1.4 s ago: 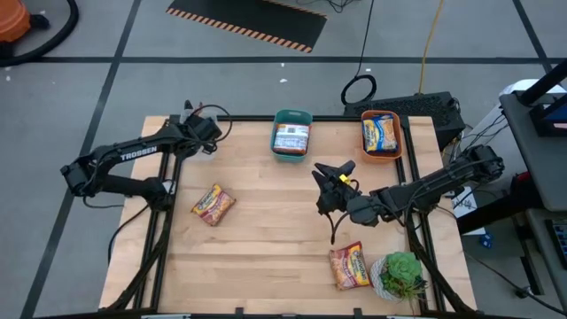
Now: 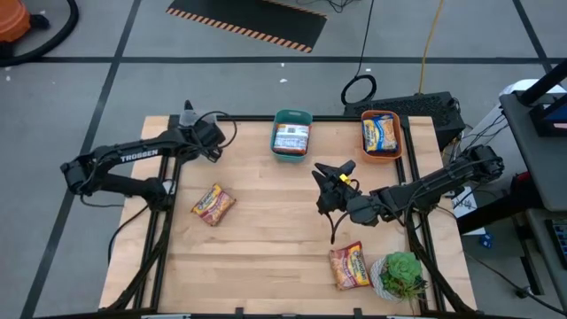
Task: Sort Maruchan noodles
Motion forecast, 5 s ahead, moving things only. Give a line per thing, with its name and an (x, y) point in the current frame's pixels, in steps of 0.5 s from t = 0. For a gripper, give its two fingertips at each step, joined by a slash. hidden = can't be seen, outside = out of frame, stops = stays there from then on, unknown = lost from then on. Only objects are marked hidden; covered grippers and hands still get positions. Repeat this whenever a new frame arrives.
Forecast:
robot's left gripper: (193, 134)/(206, 142) (203, 139)/(215, 147) (213, 133)/(224, 142) (208, 138)/(216, 144) (203, 137)/(211, 144) (205, 140)/(209, 143) (199, 137)/(203, 139) (200, 139)/(207, 143) (204, 141)/(211, 146) (215, 152)/(222, 158) (233, 169)/(239, 175)
robot's right gripper: (313, 171)/(316, 164) (313, 177)/(317, 170) (313, 194)/(317, 186) (313, 195)/(317, 187) (313, 194)/(317, 186) (313, 194)/(317, 186) (313, 193)/(317, 186) (313, 193)/(317, 186) (313, 193)/(317, 185) (313, 199)/(319, 190) (314, 238)/(315, 229)

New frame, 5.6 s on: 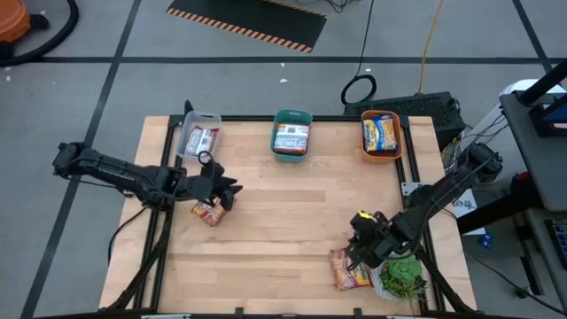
red and yellow noodle packet: (349, 266) (348, 270) (347, 275) (346, 277) (345, 275) (340, 268) (325, 240) (320, 233) stops
robot's left gripper: (238, 181)/(243, 187) (238, 186)/(243, 193) (241, 191)/(246, 197) stops
robot's right gripper: (348, 239)/(353, 233) (356, 249)/(364, 242) (350, 250)/(355, 243) (350, 253)/(352, 250) (352, 254)/(352, 254) (337, 244)/(337, 244) (320, 215)/(320, 215) (323, 236)/(325, 227) (333, 241)/(335, 230) (341, 240)/(343, 229) (342, 243)/(343, 232)

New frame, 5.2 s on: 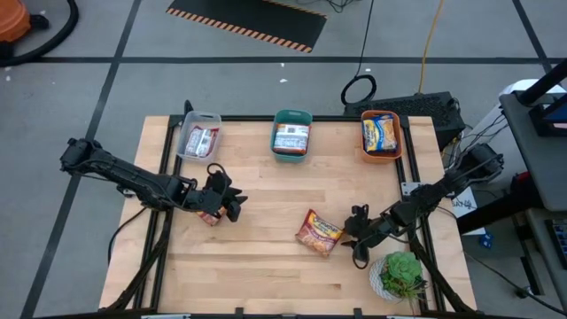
red and yellow noodle packet: (319, 233) (317, 234) (317, 234) (317, 234) (316, 235) (315, 234) (310, 231) (308, 230) (306, 229) (298, 233) (287, 242)
robot's left gripper: (242, 191)/(248, 198) (242, 191)/(247, 198) (242, 191)/(247, 198) (242, 191)/(247, 198) (242, 191)/(247, 198) (242, 192)/(247, 198) (247, 190)/(252, 198) (260, 193)/(261, 204) (263, 186)/(262, 203) (265, 196)/(262, 214) (279, 222)/(272, 240)
robot's right gripper: (341, 244)/(341, 234) (337, 246)/(336, 235) (337, 246)/(337, 238) (338, 248)/(338, 239) (335, 247)/(336, 239) (334, 242)/(334, 239) (326, 233)/(326, 233) (317, 220)/(317, 220) (313, 216)/(313, 216) (304, 233)/(304, 233) (291, 246)/(291, 246)

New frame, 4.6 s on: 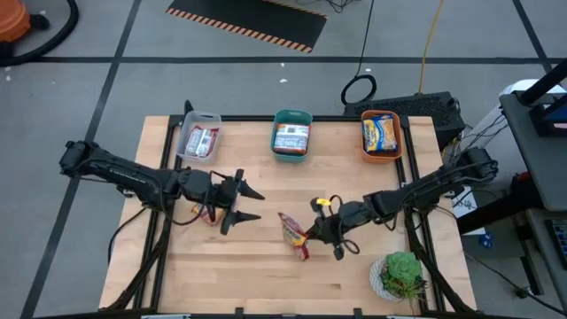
red and yellow noodle packet: (294, 236) (285, 244) (286, 247) (286, 248) (287, 249) (290, 249) (293, 246) (297, 244) (283, 233) (272, 229) (277, 227)
robot's left gripper: (265, 199)/(261, 217) (281, 224)/(275, 242) (284, 229)/(277, 246) (286, 229)/(279, 247) (287, 238)/(276, 258) (290, 236)/(282, 251) (288, 238)/(283, 247) (288, 235)/(284, 243) (283, 229)/(278, 237) (272, 229)/(268, 237) (268, 216)/(266, 224)
robot's right gripper: (302, 237)/(302, 237) (291, 247)/(291, 247) (293, 251)/(293, 251) (293, 251)/(293, 251) (293, 251)/(293, 251) (293, 251)/(293, 251) (292, 246)/(292, 246) (293, 236)/(291, 230) (304, 225)/(304, 216) (314, 221)/(315, 211) (307, 220)/(310, 209)

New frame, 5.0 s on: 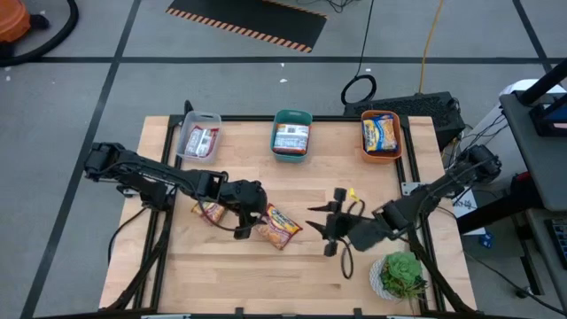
red and yellow noodle packet: (277, 227) (276, 227) (276, 227) (278, 226) (279, 225) (279, 223) (278, 219) (261, 188) (238, 149) (221, 133) (208, 126)
robot's left gripper: (268, 216)/(266, 224) (263, 214)/(263, 224) (252, 219)/(256, 236) (253, 218)/(257, 236) (258, 215)/(259, 232) (260, 219)/(260, 224) (262, 216)/(262, 216) (255, 175)/(255, 175) (231, 137)/(231, 138) (219, 120)/(220, 120) (195, 120)/(195, 120)
robot's right gripper: (307, 220)/(310, 209) (298, 228)/(299, 218) (296, 226)/(297, 216) (297, 230)/(297, 220) (299, 238)/(299, 228) (300, 239)/(300, 229) (302, 244)/(300, 233) (304, 235)/(303, 224) (306, 232)/(305, 221) (310, 229)/(308, 219) (308, 217)/(306, 207)

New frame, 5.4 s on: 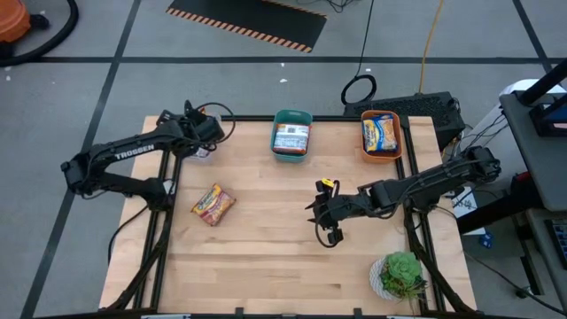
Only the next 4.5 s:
red and yellow noodle packet: (203, 128) (203, 129) (203, 129) (202, 129) (201, 130) (200, 133) (200, 136) (201, 139) (205, 139) (207, 138)
robot's left gripper: (185, 121)/(186, 121) (187, 124)/(188, 125) (187, 124)/(188, 125) (181, 121)/(190, 127) (180, 120)/(191, 127) (170, 130)/(182, 131) (162, 131)/(174, 131) (172, 133)/(184, 133) (178, 129)/(190, 129) (187, 131)/(199, 132)

